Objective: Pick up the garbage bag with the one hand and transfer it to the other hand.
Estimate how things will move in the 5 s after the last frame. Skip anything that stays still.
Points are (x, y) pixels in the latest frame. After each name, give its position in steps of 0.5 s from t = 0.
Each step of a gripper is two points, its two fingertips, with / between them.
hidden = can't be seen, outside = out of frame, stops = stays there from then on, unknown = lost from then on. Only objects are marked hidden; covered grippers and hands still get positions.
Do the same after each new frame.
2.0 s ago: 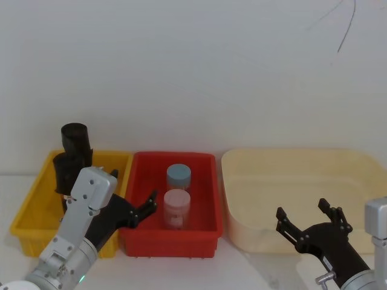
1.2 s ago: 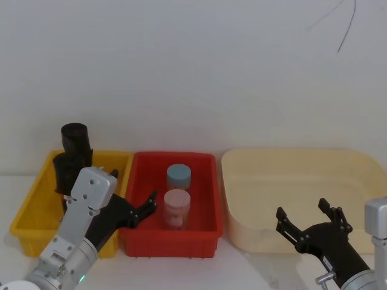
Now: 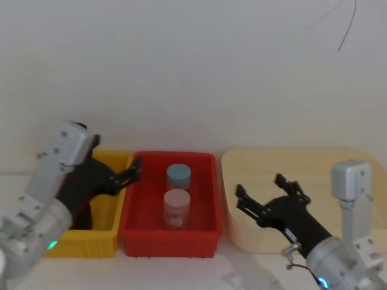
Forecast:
left gripper: (97, 137)/(139, 159) (12, 156)/(59, 179) (0, 168)/(19, 185) (3, 168)/(36, 183) (19, 163)/(57, 176) (50, 151)/(83, 165) (64, 140)/(97, 152) (71, 137)/(105, 152) (58, 139)/(93, 154) (45, 141)/(81, 156) (53, 151)/(86, 165)
right gripper: (239, 187)/(279, 176) (172, 182)/(210, 169) (148, 184)/(184, 168) (155, 185)/(190, 169) (159, 193)/(193, 175) (163, 201)/(196, 183) (168, 206)/(202, 190) (172, 209)/(206, 193) stops

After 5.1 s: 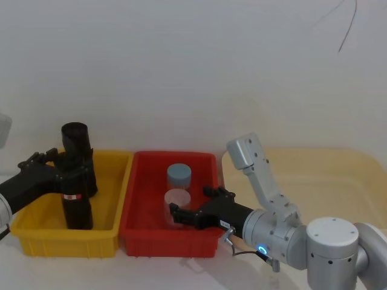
black garbage bag roll: (74, 192) (74, 192) (74, 192) (74, 192) (74, 192) (74, 192) (75, 192) (76, 186) (82, 161) (98, 104) (142, 65)
pink-lidded toothpick jar: (177, 209) (177, 209) (177, 209) (177, 209) (177, 209) (179, 208) (181, 207) (180, 202) (186, 182) (205, 137) (255, 110)
left gripper: (55, 153)/(86, 167) (58, 159)/(90, 172) (62, 164)/(93, 176) (64, 165)/(96, 176) (65, 165)/(97, 176) (67, 166)/(96, 176) (69, 167)/(93, 175) (70, 160)/(91, 167) (75, 132)/(96, 141) (90, 74)/(112, 86) (134, 34)/(157, 47)
right gripper: (172, 207)/(206, 190) (171, 206)/(204, 189) (168, 205)/(200, 189) (160, 205)/(192, 186) (162, 206)/(192, 185) (167, 207)/(192, 189) (170, 206)/(190, 191) (170, 201)/(190, 186) (175, 180)/(196, 164) (193, 135)/(216, 118) (241, 108)/(268, 92)

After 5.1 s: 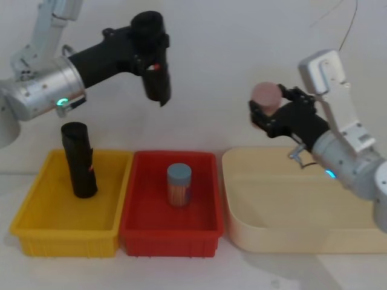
black garbage bag roll: (152, 57) (220, 53) (237, 56) (255, 59) (263, 60) (264, 60) (263, 61) (262, 61) (261, 61) (260, 61) (284, 59)
pink-lidded toothpick jar: (266, 106) (325, 127) (305, 166) (285, 205) (277, 218) stops
left gripper: (144, 27)/(167, 40) (212, 24)/(233, 35) (231, 26)/(252, 38) (250, 29)/(271, 42) (259, 30)/(279, 43) (260, 30)/(280, 43) (260, 30)/(280, 43) (260, 30)/(280, 43) (260, 29)/(281, 44) (261, 26)/(284, 47) (262, 25)/(286, 51)
right gripper: (252, 104)/(279, 88) (311, 124)/(341, 109) (306, 133)/(339, 116) (301, 141)/(338, 122) (282, 124)/(320, 103) (257, 100)/(296, 78) (247, 87)/(282, 69) (243, 78)/(273, 64) (241, 72)/(268, 61) (240, 71)/(267, 60) (267, 68)/(293, 57)

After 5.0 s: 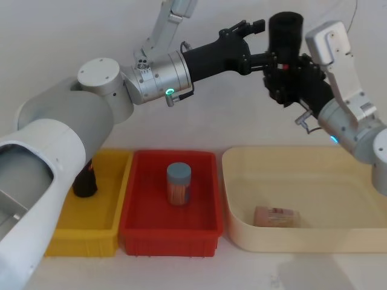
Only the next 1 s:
black garbage bag roll: (284, 59) (325, 120) (345, 163)
right gripper: (267, 68)/(293, 57) (310, 82)/(343, 68) (339, 96)/(378, 81)

